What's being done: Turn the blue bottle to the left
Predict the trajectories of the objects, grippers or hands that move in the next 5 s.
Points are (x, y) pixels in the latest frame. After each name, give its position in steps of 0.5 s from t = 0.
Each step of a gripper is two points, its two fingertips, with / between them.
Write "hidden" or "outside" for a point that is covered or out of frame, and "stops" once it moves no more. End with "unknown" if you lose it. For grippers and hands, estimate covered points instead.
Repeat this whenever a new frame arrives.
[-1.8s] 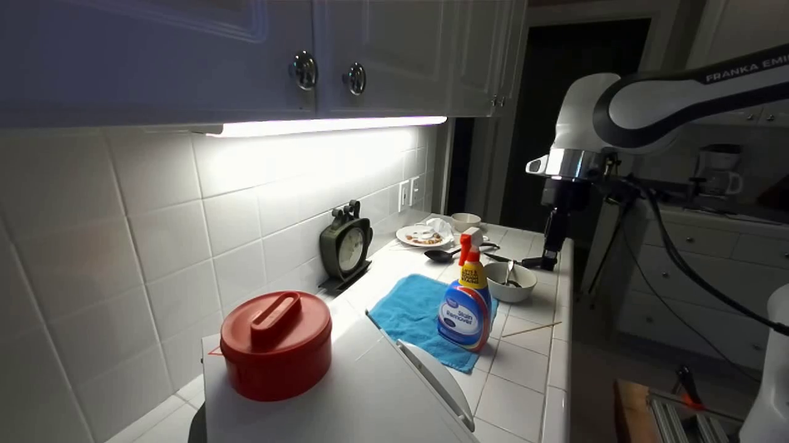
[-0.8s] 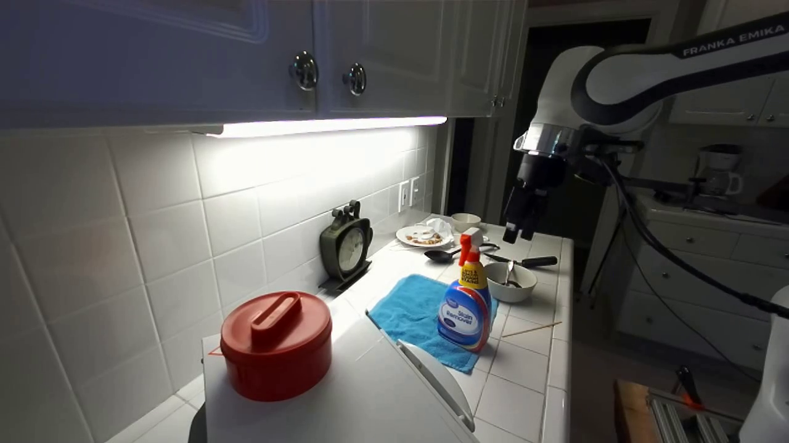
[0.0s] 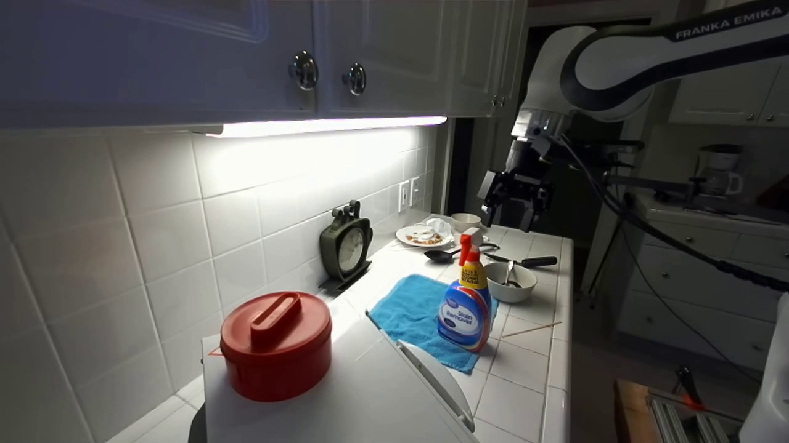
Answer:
blue spray bottle: (466, 299) (466, 299) (466, 299) (466, 299) (465, 297) (465, 295) (464, 292) (472, 290) (481, 284) (484, 292) (480, 292)
gripper: (523, 230)/(488, 226) (507, 236)/(470, 231) (494, 235)/(471, 231) (497, 232)/(461, 225) (491, 244)/(459, 239) (480, 249)/(464, 246) (481, 249)/(466, 246) (494, 246)/(479, 245) (497, 236)/(486, 237) (497, 244)/(486, 245) (491, 242)/(483, 245)

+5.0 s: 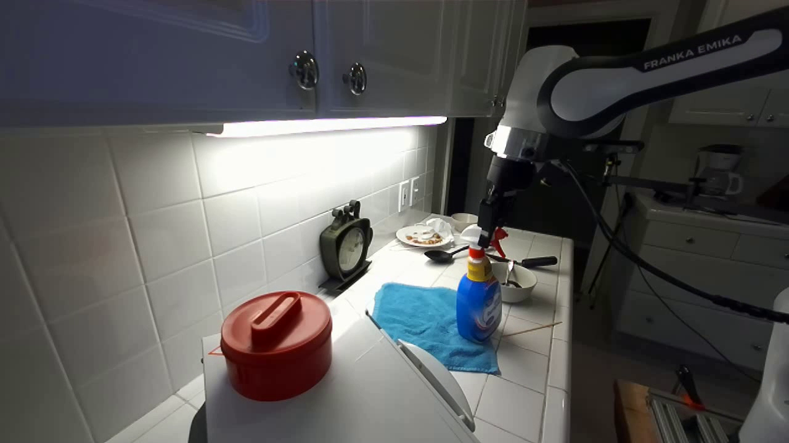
blue spray bottle: (480, 292) (469, 286) (473, 289) (470, 285) (466, 282) (467, 287) (468, 293) (461, 289) (458, 287) (463, 289) (479, 293)
gripper: (491, 242)/(483, 245) (485, 237)/(482, 242) (486, 241)/(484, 247) (482, 240)/(482, 246) (478, 233)/(482, 240) (478, 230)/(485, 237) (480, 238)/(487, 245) (477, 241)/(488, 250) (472, 232)/(485, 241) (484, 236)/(501, 243) (499, 237)/(517, 242)

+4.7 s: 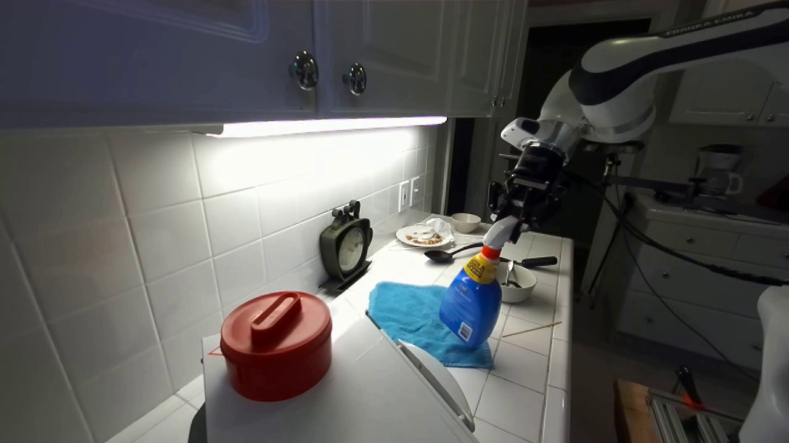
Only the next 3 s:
blue spray bottle: (476, 290) (482, 295) (480, 302) stops
gripper: (494, 236)/(512, 242) (498, 241)/(516, 246) (491, 245)/(515, 250) (476, 217)/(517, 226) (470, 214)/(506, 222) (482, 207)/(515, 215) (496, 205)/(526, 216)

